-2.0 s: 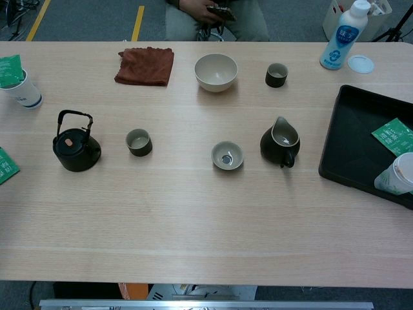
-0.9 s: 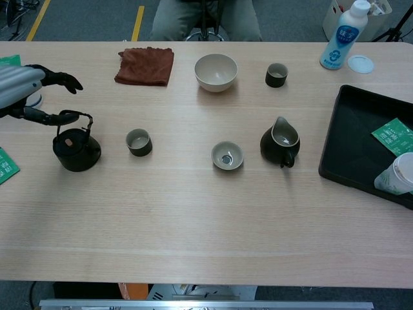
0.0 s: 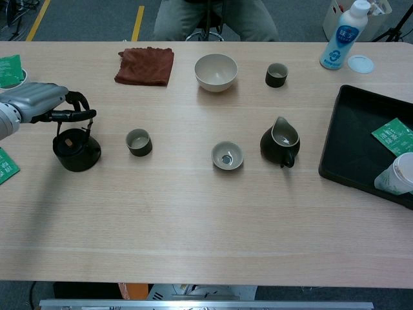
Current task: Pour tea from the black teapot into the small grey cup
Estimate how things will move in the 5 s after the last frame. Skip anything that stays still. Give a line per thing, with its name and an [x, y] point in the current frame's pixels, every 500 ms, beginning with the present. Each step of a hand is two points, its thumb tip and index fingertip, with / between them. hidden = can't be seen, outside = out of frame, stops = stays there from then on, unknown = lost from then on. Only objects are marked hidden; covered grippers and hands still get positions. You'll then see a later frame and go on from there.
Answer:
black teapot: [76, 145] [75, 148] [74, 151] [74, 152] [74, 152] [74, 152] [74, 156] [72, 162] stops
five-fingered robot hand: [96, 113]/[88, 111] [94, 127]/[86, 119] [85, 141]/[84, 122] [86, 139]/[81, 124] [69, 151]/[73, 128] [67, 153]/[68, 135] [70, 156]/[71, 140] [71, 161]/[73, 145] [71, 161]/[74, 149] [76, 159]/[73, 151] [80, 160]/[74, 151]

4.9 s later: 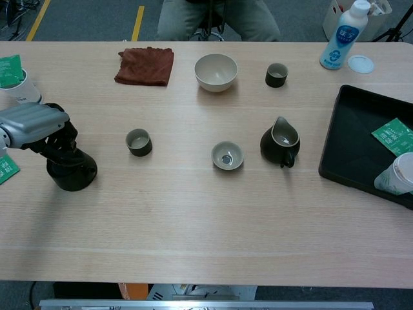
black teapot: [71, 165] [71, 165] [70, 161] [70, 150] [69, 132] [64, 124] [60, 119] [58, 116] [58, 113] [58, 111] [61, 109]
five-fingered robot hand: [80, 160]/[74, 151] [82, 159]/[71, 149] [82, 158]/[69, 146] [81, 149]/[66, 138] [84, 122]/[65, 117] [81, 103]/[61, 104] [75, 88]/[55, 95] [66, 73]/[49, 88] [55, 64]/[47, 85] [58, 72]/[49, 85] [62, 75]/[52, 84]

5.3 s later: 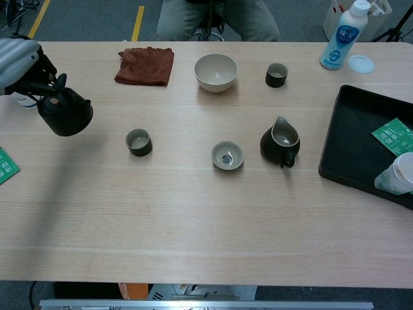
black teapot: [63, 108] [84, 112] [97, 115] [100, 115] [101, 113] [104, 114] [107, 118] [109, 118] [109, 117] [108, 115] [107, 113]
five-fingered robot hand: [64, 74]/[54, 83] [91, 81]/[80, 88] [109, 88]/[98, 93] [116, 93]/[105, 96] [119, 96]/[109, 97] [123, 96]/[112, 98] [128, 104]/[118, 104] [131, 107]/[121, 106] [131, 107]/[122, 106] [130, 106]/[121, 105] [130, 105]/[120, 103]

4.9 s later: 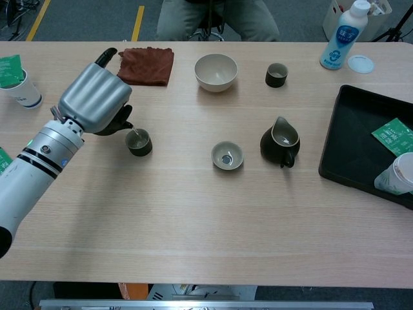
black teapot: [108, 113] [106, 112] [104, 113] [101, 111] [89, 117] [83, 128] [87, 136] [86, 139] stops
five-fingered robot hand: [130, 105]/[121, 103] [128, 102]/[118, 101] [123, 99]/[114, 98] [112, 90]/[102, 93] [96, 93]/[86, 97] [89, 106]/[79, 109] [93, 116]/[86, 118] [96, 116]/[89, 119] [92, 106]/[90, 102] outside outside

